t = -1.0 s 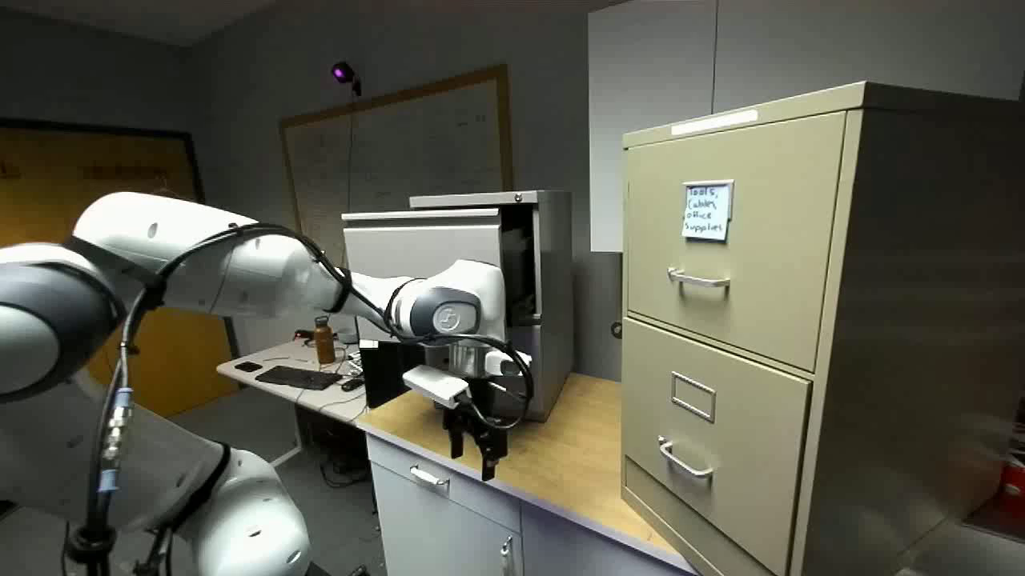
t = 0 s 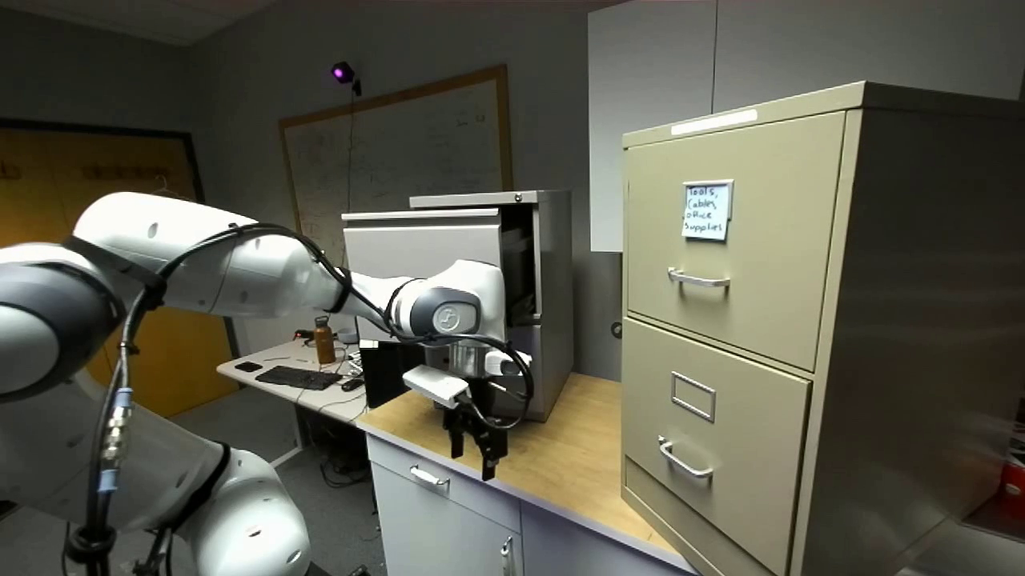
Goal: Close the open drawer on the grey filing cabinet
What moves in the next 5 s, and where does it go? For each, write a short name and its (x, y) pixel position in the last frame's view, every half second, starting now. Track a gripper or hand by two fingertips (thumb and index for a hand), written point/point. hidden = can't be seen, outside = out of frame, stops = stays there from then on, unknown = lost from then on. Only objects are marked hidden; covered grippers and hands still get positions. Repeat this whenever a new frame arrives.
grey filing cabinet drawer: (432, 277) (432, 277) (432, 277) (432, 277) (432, 277) (432, 277) (432, 277) (435, 276) (447, 271) (462, 265) (472, 262)
human hand: outside outside outside outside outside outside outside outside outside (14, 463)/(28, 456) (64, 453)/(93, 453)
gripper: (488, 478)/(458, 458) (490, 472)/(460, 453) (485, 424)/(453, 412) (465, 374)/(437, 367) (440, 343)/(432, 341) (417, 316)/(417, 316) (398, 292)/(398, 292) (397, 271)/(397, 271) (411, 265)/(411, 265) (425, 255)/(425, 255) (436, 249)/(436, 249)

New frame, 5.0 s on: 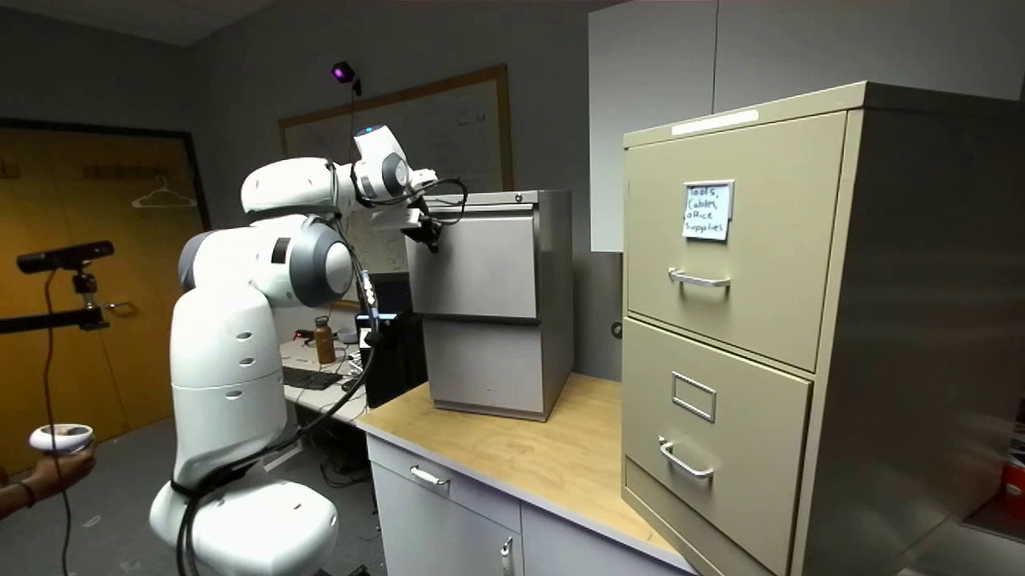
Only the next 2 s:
human hand: (64, 453)/(93, 453) (42, 455)/(77, 454) outside outside (5, 502)/(21, 502)

